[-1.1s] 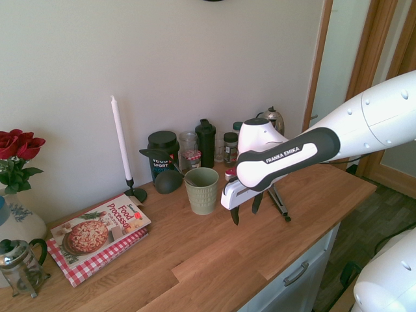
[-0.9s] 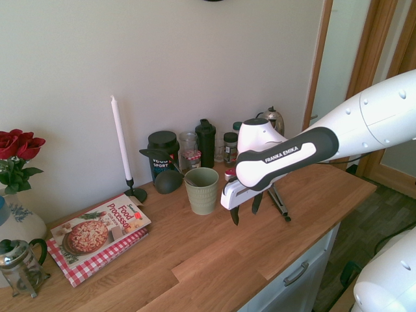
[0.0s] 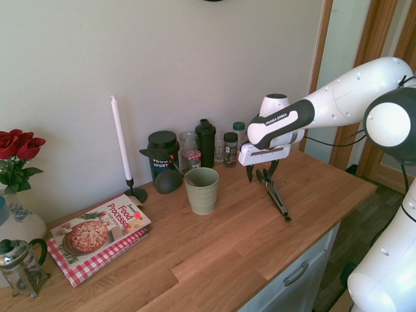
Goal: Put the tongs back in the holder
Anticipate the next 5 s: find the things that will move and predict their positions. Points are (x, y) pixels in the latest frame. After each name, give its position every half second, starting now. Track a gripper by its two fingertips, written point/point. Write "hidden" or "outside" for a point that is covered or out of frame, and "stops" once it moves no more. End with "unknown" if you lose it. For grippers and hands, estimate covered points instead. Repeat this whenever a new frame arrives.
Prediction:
metal tongs with black tips: (273, 193) (273, 193) (272, 193) (271, 193) (270, 192) (267, 182) (239, 154) (211, 126) (202, 143) (200, 162) (193, 165)
robot gripper: (250, 182)/(269, 178) (250, 186)/(267, 182) (250, 187)/(266, 184) (254, 187)/(263, 185) (258, 184)/(261, 182) (256, 169)/(260, 168) (232, 141)/(236, 140) (208, 114)/(212, 112) (197, 129)/(201, 128) (197, 149)/(203, 146) (204, 157)/(217, 148)

